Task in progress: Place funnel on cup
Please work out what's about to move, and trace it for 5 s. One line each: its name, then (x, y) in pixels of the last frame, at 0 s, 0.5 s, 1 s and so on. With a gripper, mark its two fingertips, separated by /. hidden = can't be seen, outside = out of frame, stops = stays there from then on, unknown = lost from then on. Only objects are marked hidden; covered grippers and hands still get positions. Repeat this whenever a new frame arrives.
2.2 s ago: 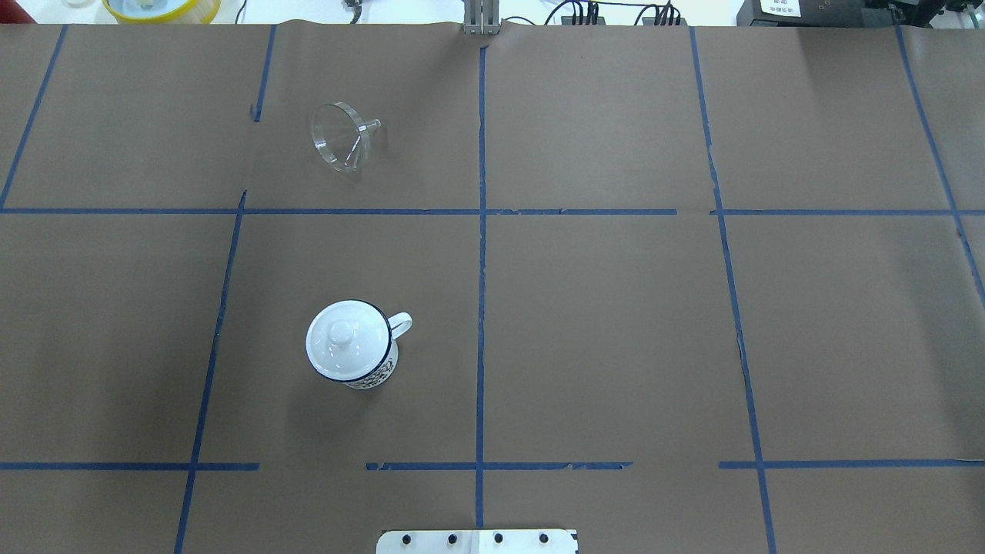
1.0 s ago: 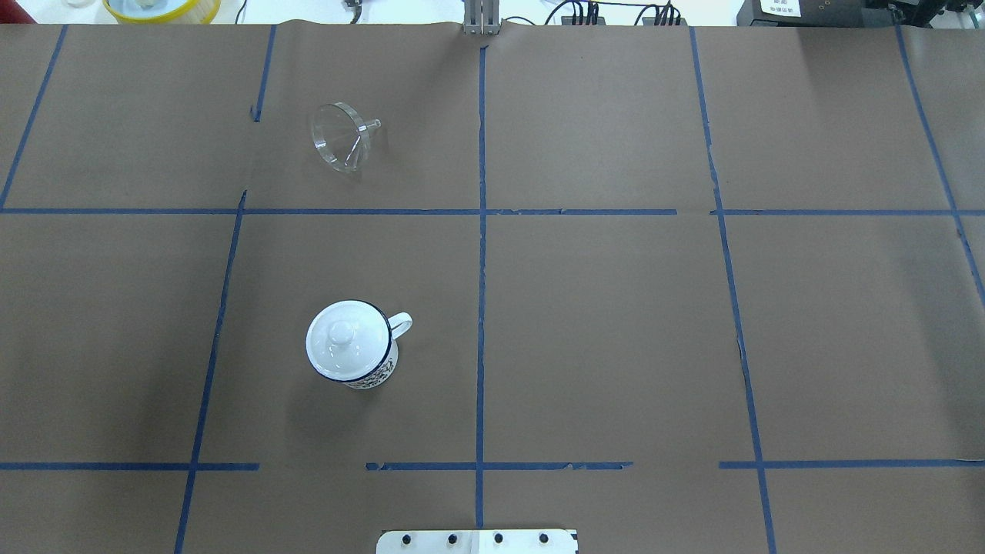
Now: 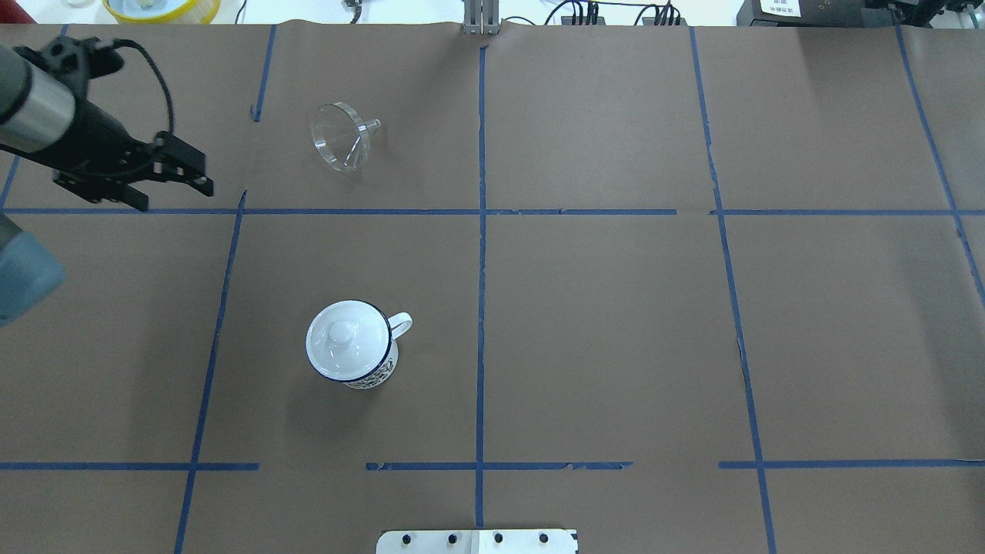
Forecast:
white round lid: (346, 340) (346, 340) (346, 340) (346, 340) (346, 340) (346, 340) (346, 340) (343, 337) (305, 308) (263, 300) (227, 331)
robot's left gripper: (154, 208)/(214, 195) (267, 277)/(333, 259) (295, 320)/(362, 301) (301, 330)/(363, 313) (308, 334)/(361, 319) (315, 342)/(365, 328) (330, 346)/(358, 338) (333, 344)/(358, 337) (311, 305)/(338, 296) (233, 306)/(260, 298) (206, 339)/(231, 332)

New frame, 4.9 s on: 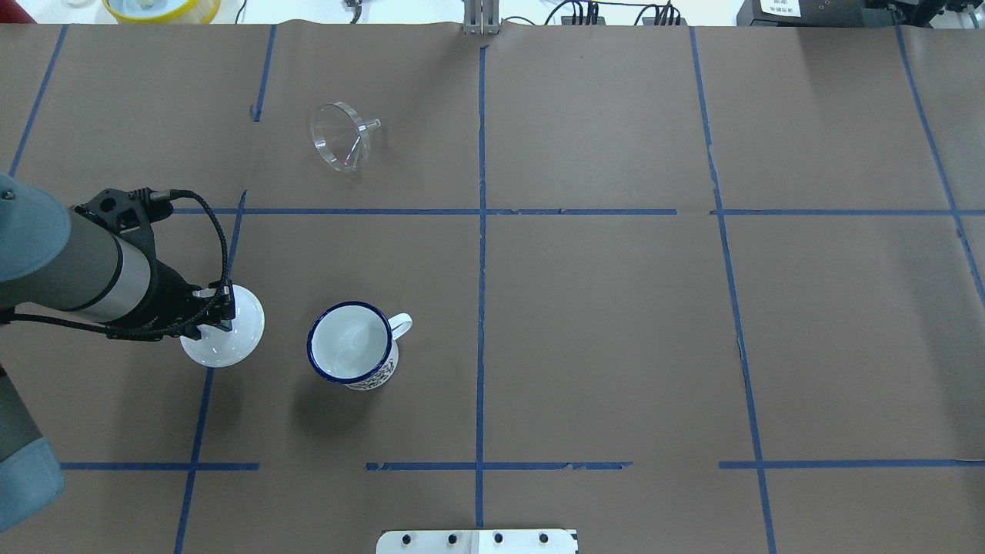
white round lid: (222, 325) (243, 353) (249, 362) stops
clear glass funnel: (343, 137) (343, 137) (343, 137) (343, 137) (343, 137) (343, 137) (343, 137) (343, 137) (344, 132) (346, 123) (348, 115)
robot's left gripper: (203, 333)/(229, 326) (226, 362)/(249, 355) (231, 368)/(255, 361) (203, 351)/(263, 332) (248, 261)/(302, 228) (289, 188)/(318, 138) (299, 159)/(311, 104) (318, 143)/(328, 90) (334, 130)/(343, 79) (343, 115)/(347, 92) (350, 84)/(351, 82)

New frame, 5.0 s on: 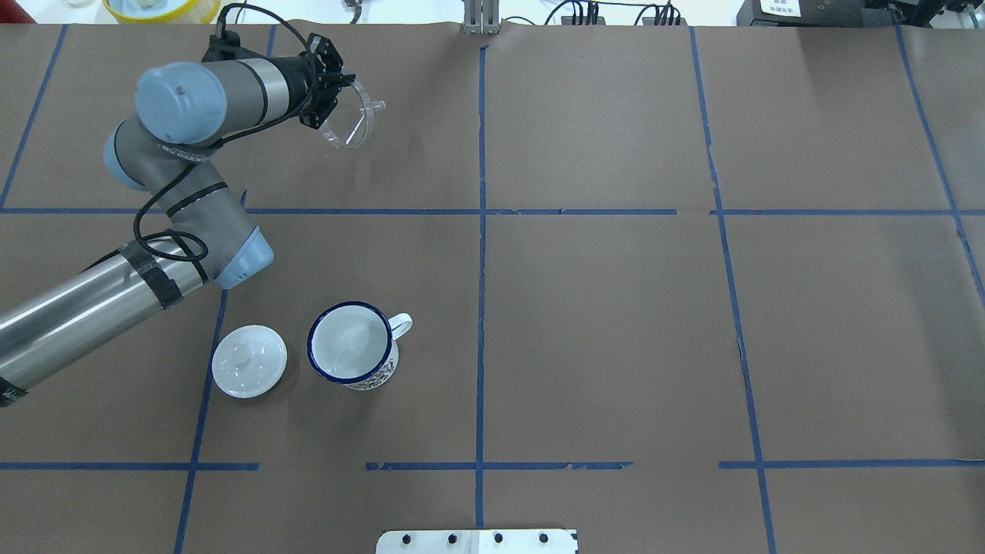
clear glass funnel: (348, 114) (348, 175) (349, 237) (339, 309) (332, 339) (340, 350) (342, 357) (344, 350) stops
robot's left gripper: (351, 80)/(351, 78) (365, 65)/(366, 62) (371, 167)/(373, 165) (366, 286)/(368, 284) (358, 303)/(361, 301) (370, 323)/(372, 321) (372, 332)/(374, 330) (372, 326)/(374, 324) (373, 323)/(375, 321) (376, 320)/(379, 318) (354, 334)/(401, 299)

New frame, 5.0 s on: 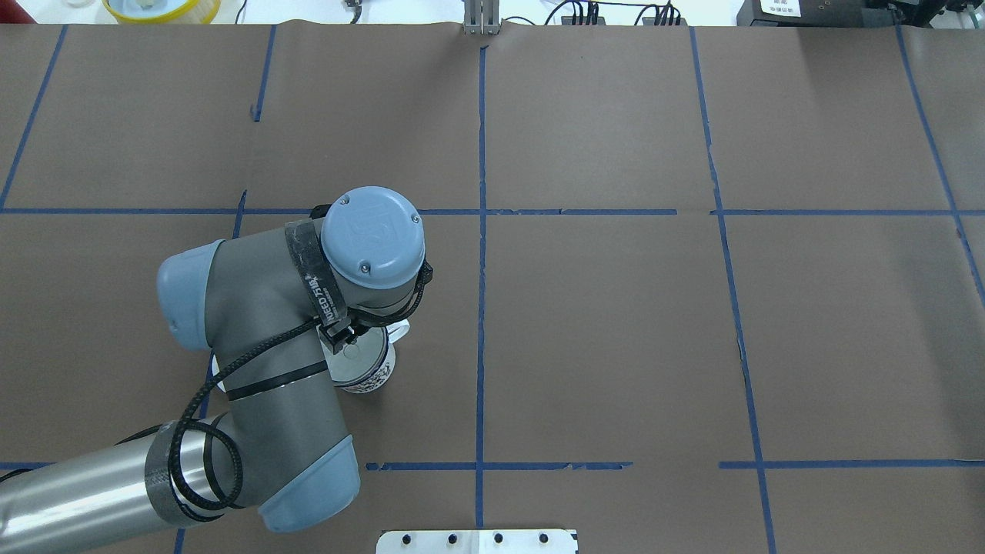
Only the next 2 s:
robot's left gripper: (354, 335)/(402, 298) (328, 292)/(388, 255) (210, 174)/(285, 156) outside/(49, 99) outside

